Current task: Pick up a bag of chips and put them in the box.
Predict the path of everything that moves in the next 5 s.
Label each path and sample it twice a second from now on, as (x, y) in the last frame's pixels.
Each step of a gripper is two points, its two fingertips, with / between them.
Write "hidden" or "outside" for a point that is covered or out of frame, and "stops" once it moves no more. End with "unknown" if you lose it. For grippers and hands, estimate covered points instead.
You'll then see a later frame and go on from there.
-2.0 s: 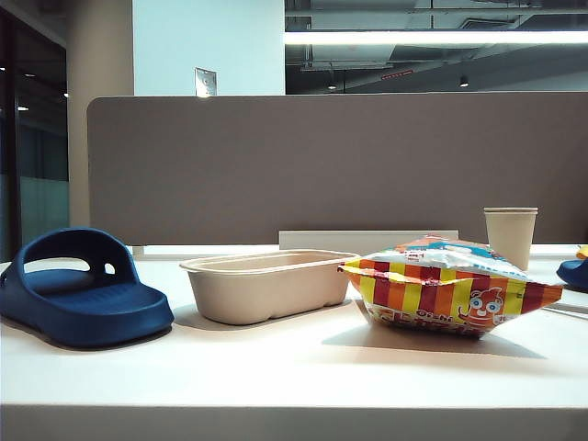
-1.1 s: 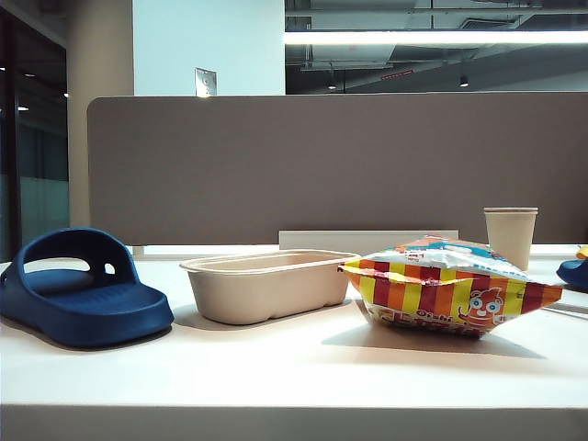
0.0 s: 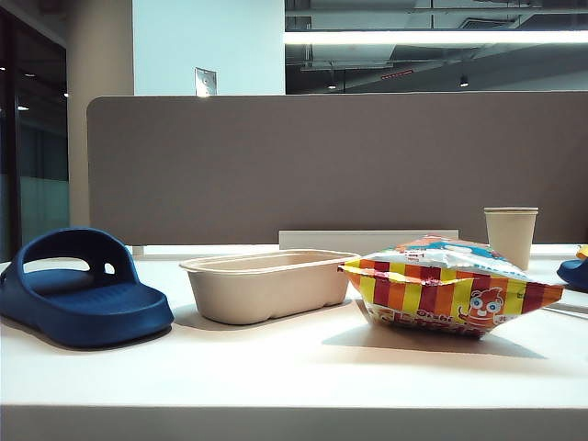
colorful striped bag of chips: (448, 285) (448, 285) (448, 285) (448, 285) (447, 284) (441, 280) (445, 286) (442, 285) (434, 279) (428, 274) (426, 270)
right gripper: outside outside (515, 174)/(535, 193) (477, 197)/(529, 239) (453, 220)/(542, 287) (432, 220)/(522, 292) (432, 248)/(512, 321) (427, 266)/(497, 329) (442, 278)/(482, 308) (445, 279)/(467, 293) (450, 273)/(458, 278)

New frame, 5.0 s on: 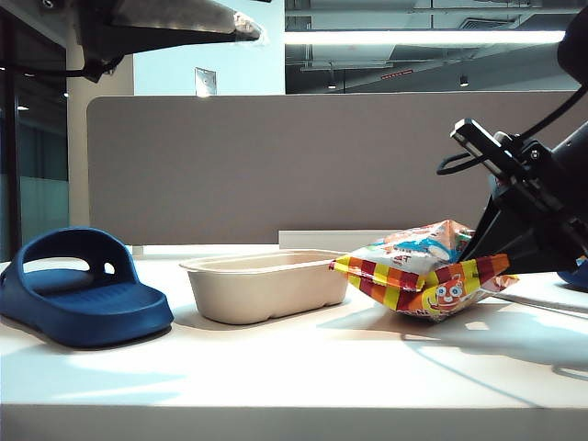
colorful striped bag of chips: (425, 269) (431, 206) (386, 161) (314, 166) (290, 198) (288, 228) (282, 233) (274, 235) stops
left gripper: (260, 35)/(271, 0) (260, 36)/(271, 1) (253, 30)/(264, 6) (243, 1)/(254, 0) (226, 0)/(235, 0) stops
right gripper: (450, 272)/(458, 277) (444, 195)/(451, 200) (397, 141)/(403, 146) (309, 152)/(315, 156) (276, 185)/(282, 190) (271, 218)/(277, 222) (265, 229)/(276, 233) (247, 233)/(276, 242) (224, 223)/(285, 252) (234, 239)/(288, 270) (285, 199)/(347, 211)

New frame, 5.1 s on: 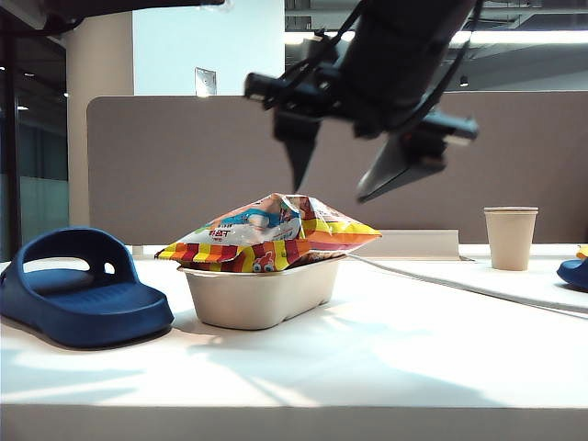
left gripper: (226, 1)/(235, 0) (220, 7)/(228, 0) outside outside outside (36, 60)/(44, 32) (87, 1)/(95, 1) (103, 70)/(110, 56) (105, 123)/(110, 111) (102, 153)/(107, 142) (93, 198)/(99, 188)
right gripper: (295, 192)/(358, 200) outside outside outside outside outside (493, 38)/(513, 57) (489, 90)/(499, 100) (491, 136)/(493, 144) (503, 191)/(506, 199) (522, 239)/(527, 249)

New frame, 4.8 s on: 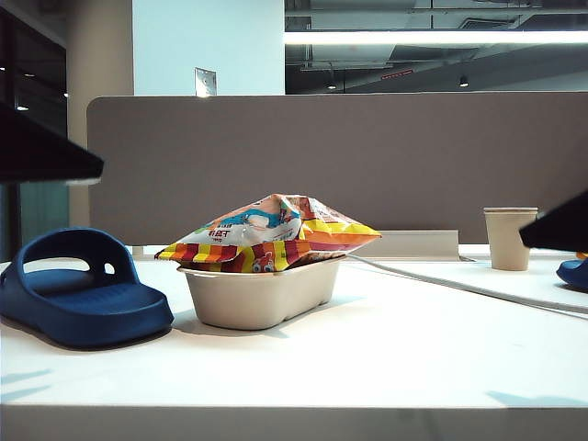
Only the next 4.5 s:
left gripper: (97, 178)/(103, 168) (86, 234)/(92, 226) (83, 251)/(88, 244) (82, 257)/(86, 250) (82, 257)/(86, 250) (44, 201)/(50, 192) outside outside outside outside
right gripper: (519, 232)/(524, 242) (528, 252)/(533, 262) (530, 258)/(536, 269) (532, 262)/(537, 274) (531, 260)/(537, 271) (530, 256)/(536, 267) (548, 250)/(552, 261) outside outside outside

